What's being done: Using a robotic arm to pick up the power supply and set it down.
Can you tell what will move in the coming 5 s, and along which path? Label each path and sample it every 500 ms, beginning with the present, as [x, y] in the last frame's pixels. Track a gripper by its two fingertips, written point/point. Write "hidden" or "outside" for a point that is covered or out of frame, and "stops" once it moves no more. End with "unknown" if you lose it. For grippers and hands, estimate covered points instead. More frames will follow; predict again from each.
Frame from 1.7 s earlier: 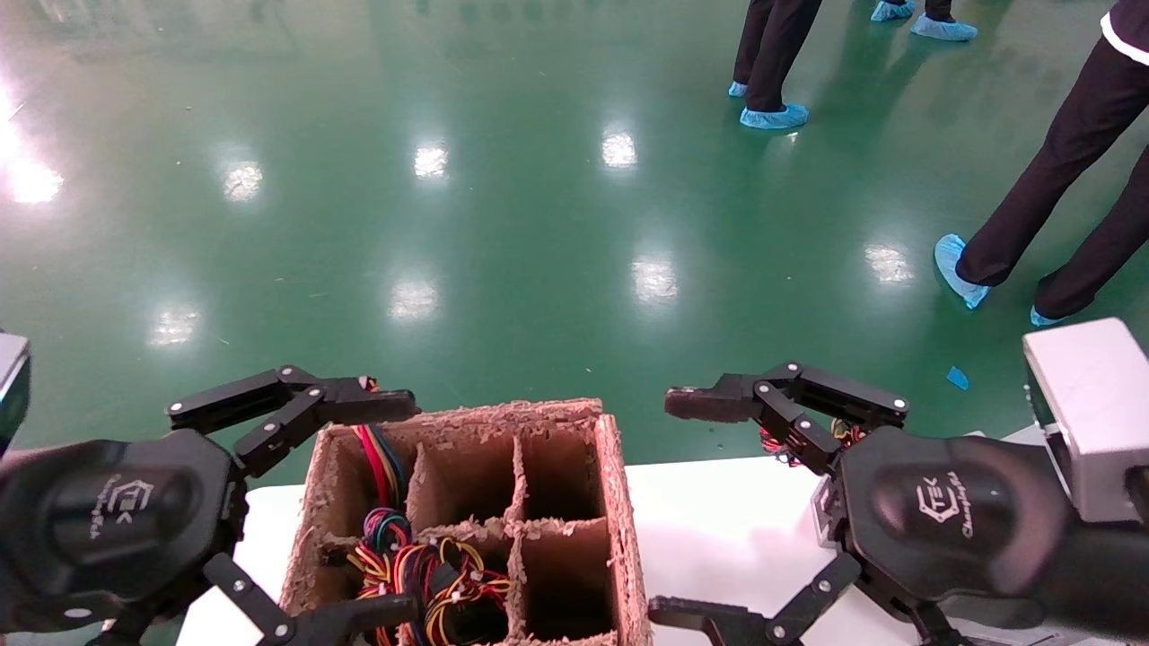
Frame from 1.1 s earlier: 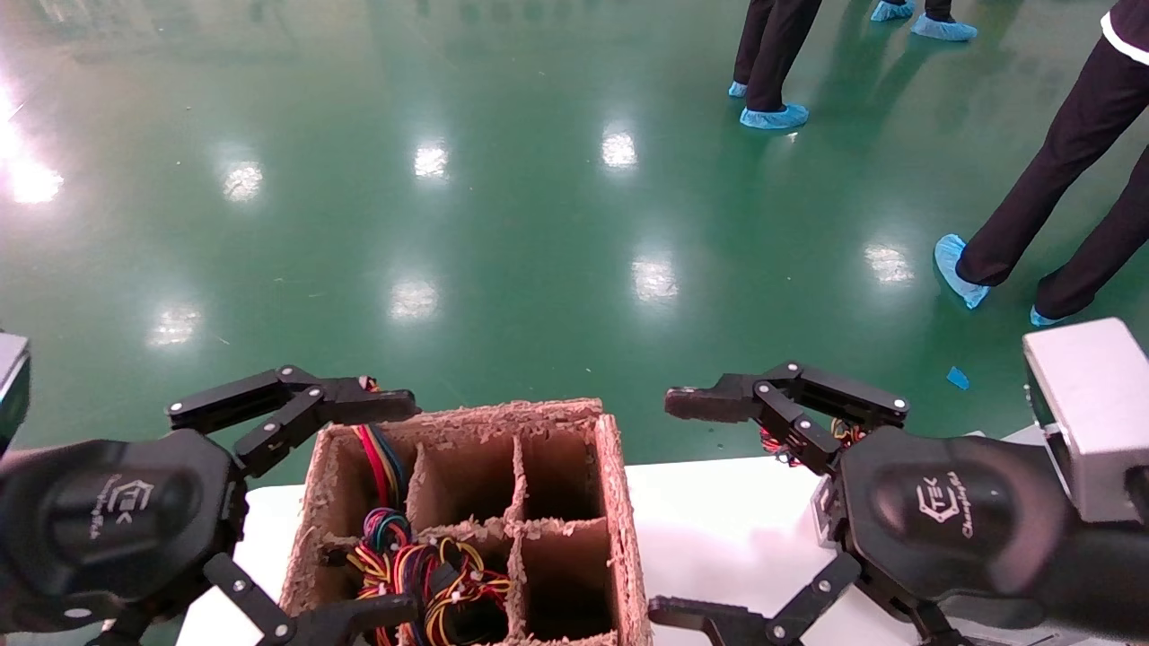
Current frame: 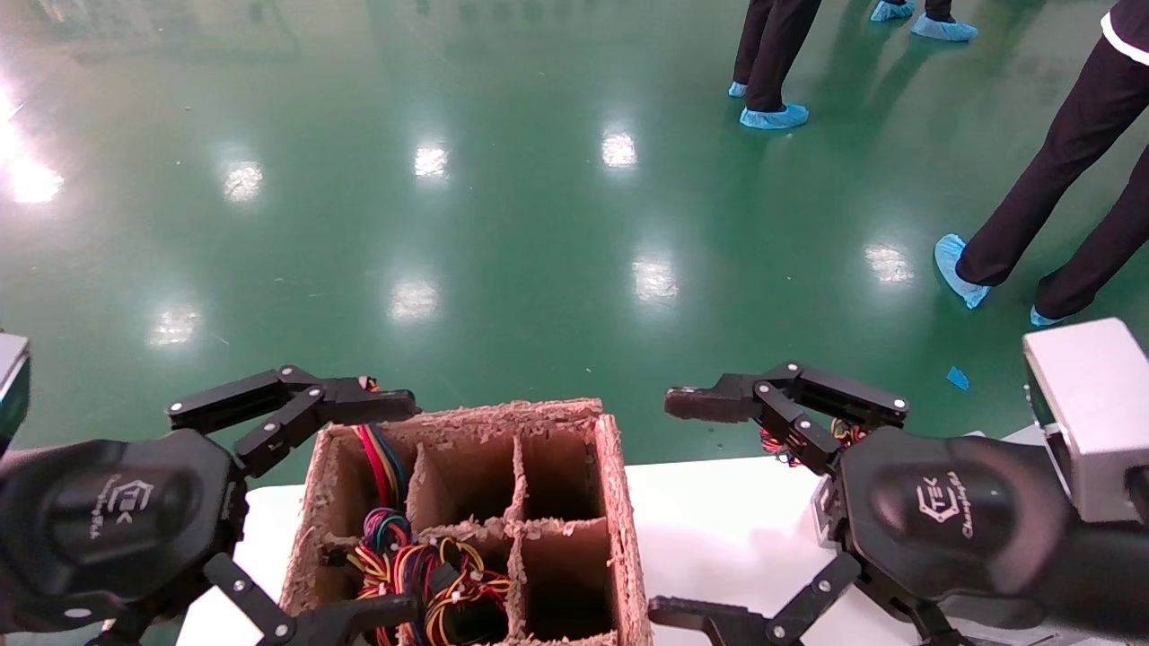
grey power supply with coloured cables: hidden hidden hidden hidden hidden hidden hidden hidden [560, 620] [694, 512] [828, 410]
robot's left gripper: [410, 610]/[412, 415] [410, 610]/[412, 415] [410, 610]/[412, 415] [416, 601]/[417, 421] [434, 565]/[433, 444] [446, 522]/[445, 478] [447, 504]/[447, 494] stops
robot's right gripper: [686, 589]/[693, 428] [686, 589]/[693, 428] [682, 603]/[688, 440] outside/[623, 601] outside outside outside outside outside/[579, 637] [780, 385]/[775, 361] [922, 343]/[920, 332]

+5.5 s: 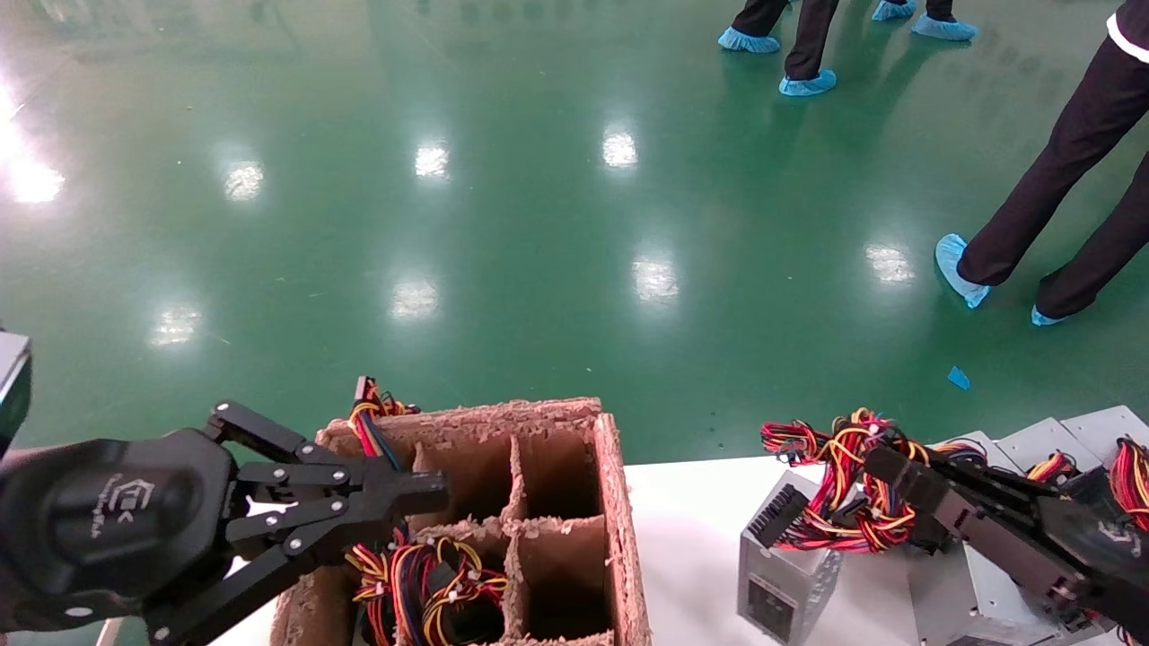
grey power supply with coloured cables: [819, 533] [847, 562] [901, 567] [935, 573] [959, 579] [978, 585] [980, 592] stops
robot's left gripper: [447, 504]/[447, 495] [447, 504]/[447, 495] [447, 504]/[447, 495] [447, 504]/[447, 495] [447, 504]/[447, 495] [447, 504]/[447, 495] [447, 504]/[447, 495] [447, 504]/[447, 495] [447, 504]/[447, 495] [447, 506]/[447, 492] [444, 530]/[443, 471]
robot's right gripper: [883, 460]/[885, 453] [901, 504]/[904, 498] [957, 509]/[961, 504] [1002, 522]/[1007, 517] [1045, 531]/[1050, 528] [1073, 538]/[1078, 535] [1083, 533]/[1095, 527] [1081, 491]/[1105, 468] [991, 474]/[1010, 428] [887, 478]/[898, 404] [790, 514]/[798, 404]

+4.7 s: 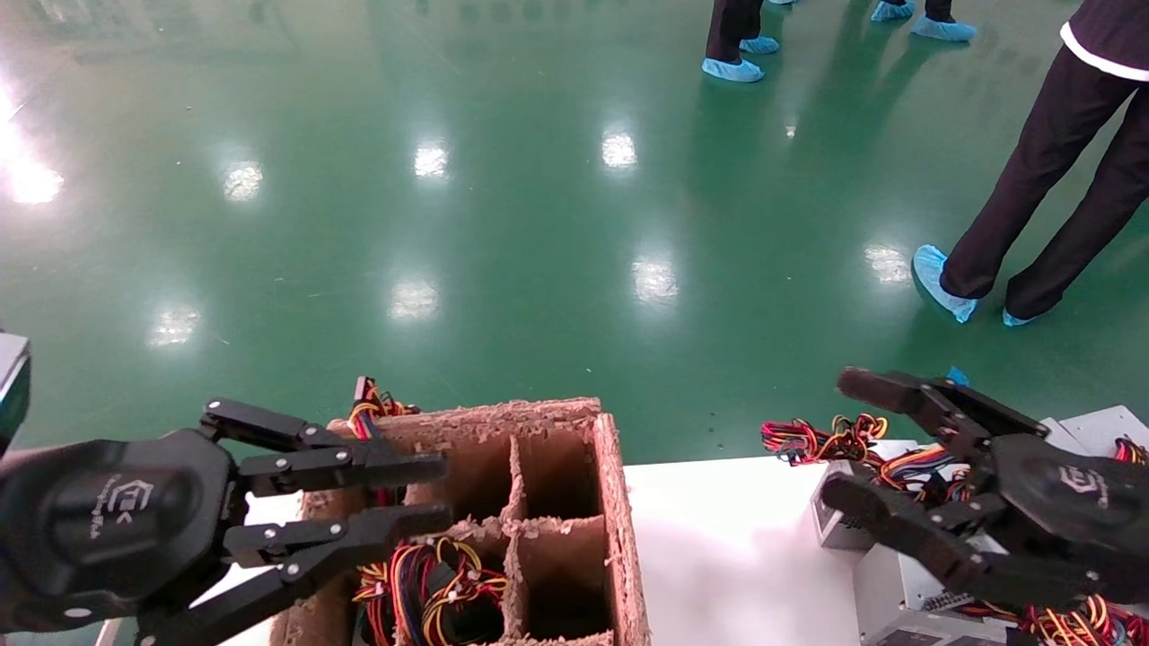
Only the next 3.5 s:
robot's left gripper: [447, 513]/[446, 486] [440, 548]/[439, 456] [421, 591]/[422, 426] [410, 609]/[412, 416] stops
robot's right gripper: [848, 488]/[857, 401] [753, 539]/[760, 411] [683, 594]/[690, 431] stops

